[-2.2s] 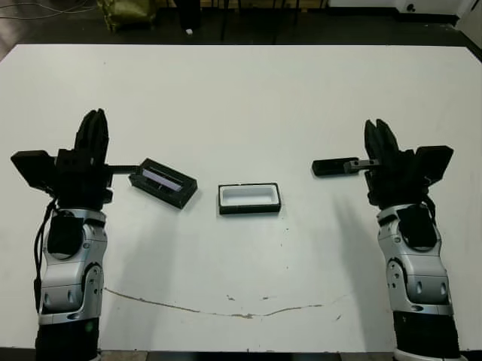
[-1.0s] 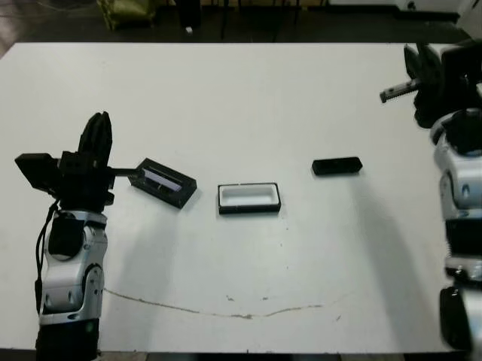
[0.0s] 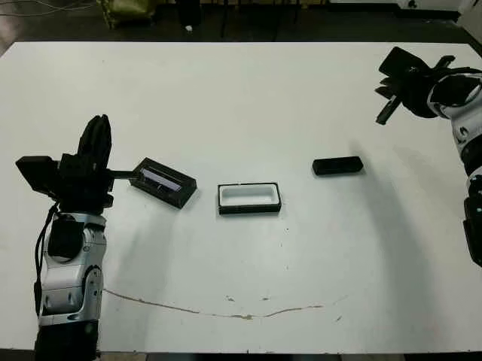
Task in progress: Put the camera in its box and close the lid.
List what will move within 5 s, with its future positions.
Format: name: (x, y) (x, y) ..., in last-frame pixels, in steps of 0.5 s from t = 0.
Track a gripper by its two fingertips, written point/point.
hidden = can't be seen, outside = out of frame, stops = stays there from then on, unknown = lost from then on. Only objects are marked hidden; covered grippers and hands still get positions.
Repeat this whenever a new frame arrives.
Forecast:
right gripper: (375, 90)/(380, 82) (359, 106)/(363, 99) (350, 122)/(354, 114) (345, 138)/(348, 130) (344, 151)/(347, 143) (344, 152)/(347, 144) (344, 154)/(347, 148) (348, 159)/(351, 152) (349, 162)/(351, 156) (349, 166)/(352, 159) (351, 168)/(353, 161)

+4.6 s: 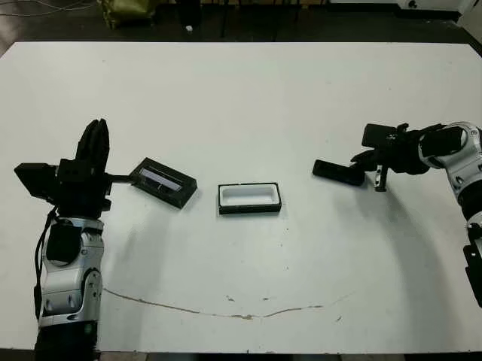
small black camera: (339, 172) (339, 173) (334, 181) (331, 183) stops
right gripper: (349, 167)/(352, 160) (351, 168)/(353, 161) (344, 179)/(345, 172) (356, 170)/(358, 162) (367, 160)/(371, 152) (354, 150)/(360, 143) (347, 153)/(355, 149) (346, 161)/(355, 157) (333, 179)/(354, 160) (319, 187)/(358, 161) (312, 192)/(360, 167)

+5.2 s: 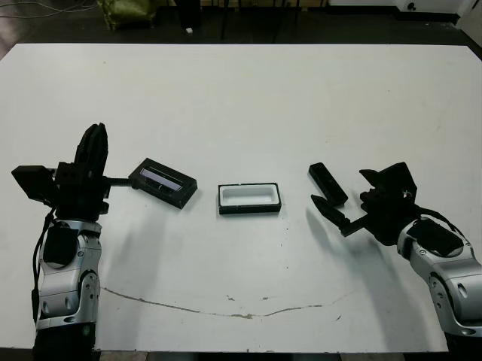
small black camera: (328, 184) (328, 184) (328, 184) (327, 182) (331, 165) (337, 131) (324, 108) (291, 123) (268, 146) (260, 166) (256, 176)
right gripper: (311, 196)/(359, 171) (315, 198)/(355, 177) (323, 198)/(346, 187) (324, 197)/(342, 187) (330, 181)/(346, 171) (338, 148)/(354, 136) (330, 126)/(344, 108) (303, 138)/(310, 117) (282, 160)/(284, 139) (274, 178)/(275, 157) (271, 186)/(268, 166)

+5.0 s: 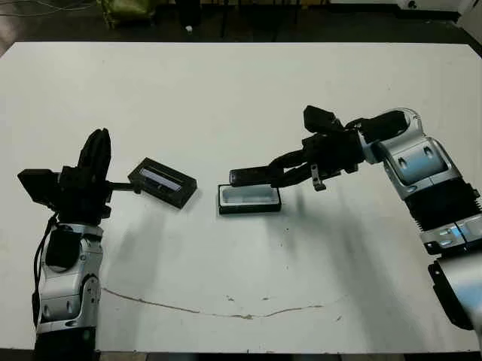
small black camera: (256, 176) (255, 181) (254, 186) (252, 189) (252, 192) (249, 194) stops
right gripper: (271, 186)/(268, 166) (271, 190)/(267, 170) (270, 194)/(265, 174) (268, 196)/(264, 177) (268, 199)/(263, 180) (263, 201)/(259, 182) (259, 202)/(256, 182) (256, 202)/(252, 179) (255, 200)/(249, 159) (254, 171)/(257, 138) (250, 158)/(258, 141)

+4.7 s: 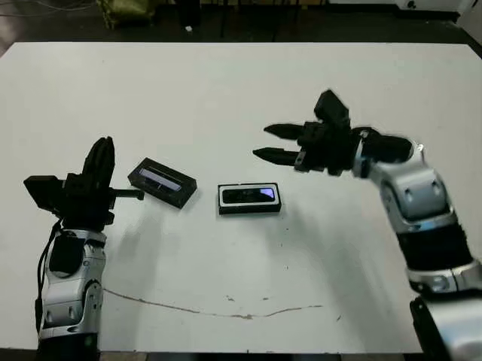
left gripper: (103, 138)/(110, 137) (104, 138)/(111, 137) (104, 138)/(111, 137) (104, 138)/(111, 137) (104, 136)/(111, 135) (100, 124)/(108, 124) (139, 98)/(144, 103) (176, 101)/(179, 107) (193, 126)/(194, 131) (192, 147)/(193, 151) (191, 162)/(191, 166)
right gripper: (253, 152)/(264, 129) (248, 163)/(254, 149) (249, 177)/(253, 167) (264, 191)/(268, 182) (287, 184)/(291, 176) (326, 133)/(333, 127) (348, 109)/(357, 104) (349, 113)/(359, 109) (349, 117)/(359, 113) (347, 119)/(355, 115) (346, 120)/(355, 116)

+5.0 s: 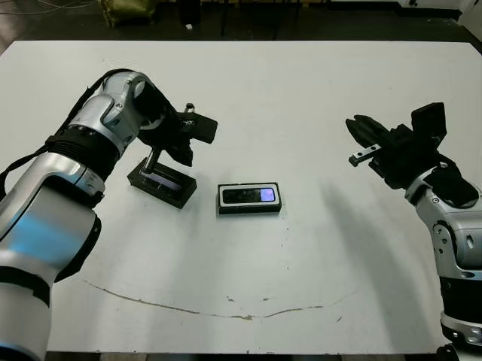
black box lid: (163, 183) (160, 185) (156, 188) (147, 193) (138, 196) (132, 196) (125, 196) stops
left gripper: (191, 162)/(191, 166) (190, 173)/(190, 177) (188, 183)/(187, 188) (179, 192)/(177, 197) (169, 197)/(166, 202) (170, 198)/(167, 203) (170, 199)/(167, 204) (204, 151)/(206, 157) (157, 150)/(180, 158) (101, 164)/(152, 172) (85, 175)/(154, 179)
right gripper: (346, 120)/(355, 116) (345, 121)/(354, 116) (345, 121)/(353, 117) (345, 122)/(353, 117) (345, 122)/(354, 118) (345, 124)/(353, 119) (344, 125)/(353, 121) (342, 128)/(350, 123) (336, 132)/(344, 128) (332, 137)/(339, 132) (330, 140)/(337, 135)

